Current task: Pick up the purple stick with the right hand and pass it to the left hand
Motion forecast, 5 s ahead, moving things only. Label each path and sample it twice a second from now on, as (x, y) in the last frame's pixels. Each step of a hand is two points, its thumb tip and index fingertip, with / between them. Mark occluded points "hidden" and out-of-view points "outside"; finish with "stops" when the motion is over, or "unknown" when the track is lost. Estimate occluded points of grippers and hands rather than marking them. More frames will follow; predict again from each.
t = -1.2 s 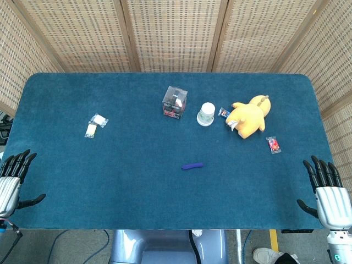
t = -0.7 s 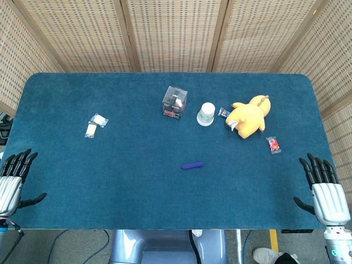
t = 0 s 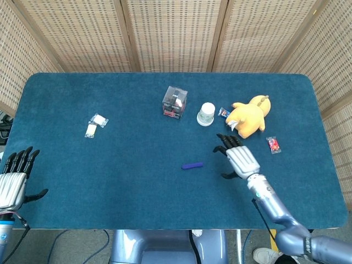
purple stick: (193, 166) (193, 166) (193, 166) (193, 166) (193, 166) (191, 166) (186, 165) (168, 158) (146, 150) (145, 154) (150, 153)
left robot hand: (48, 190)/(39, 150) (48, 189)/(40, 149) (49, 189)/(41, 149) (49, 189)/(41, 149) (49, 189)/(42, 149) (50, 189)/(42, 149) (51, 187)/(45, 147) (66, 171)/(68, 132) (100, 157)/(110, 126) (128, 158)/(136, 140) (142, 160)/(148, 148)
right robot hand: (222, 175)/(214, 151) (205, 172)/(200, 157) (197, 171)/(194, 160) (196, 168)/(194, 161) (197, 168)/(195, 163) (195, 168)/(193, 163) (191, 167)/(189, 161) (173, 161)/(171, 156) (152, 153)/(151, 148) (150, 157)/(149, 152) (154, 155)/(153, 150)

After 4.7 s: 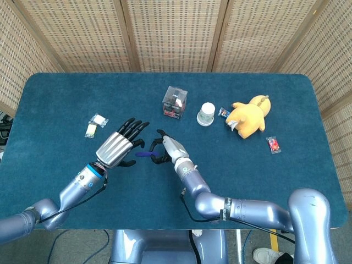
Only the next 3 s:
purple stick: (147, 154) (152, 152) (153, 154) (153, 154) (155, 153) (156, 152) (157, 150)
left robot hand: (135, 162)/(143, 146) (146, 158)/(151, 148) (151, 159)/(155, 150) (152, 158)/(155, 151) (154, 157)/(156, 151) (154, 154)/(156, 150) (152, 150)/(154, 146)
right robot hand: (152, 156)/(151, 151) (156, 155)/(155, 150) (157, 155)/(156, 151) (158, 155)/(157, 150) (160, 154)/(159, 149) (161, 154)/(160, 149) (164, 155)/(163, 150)

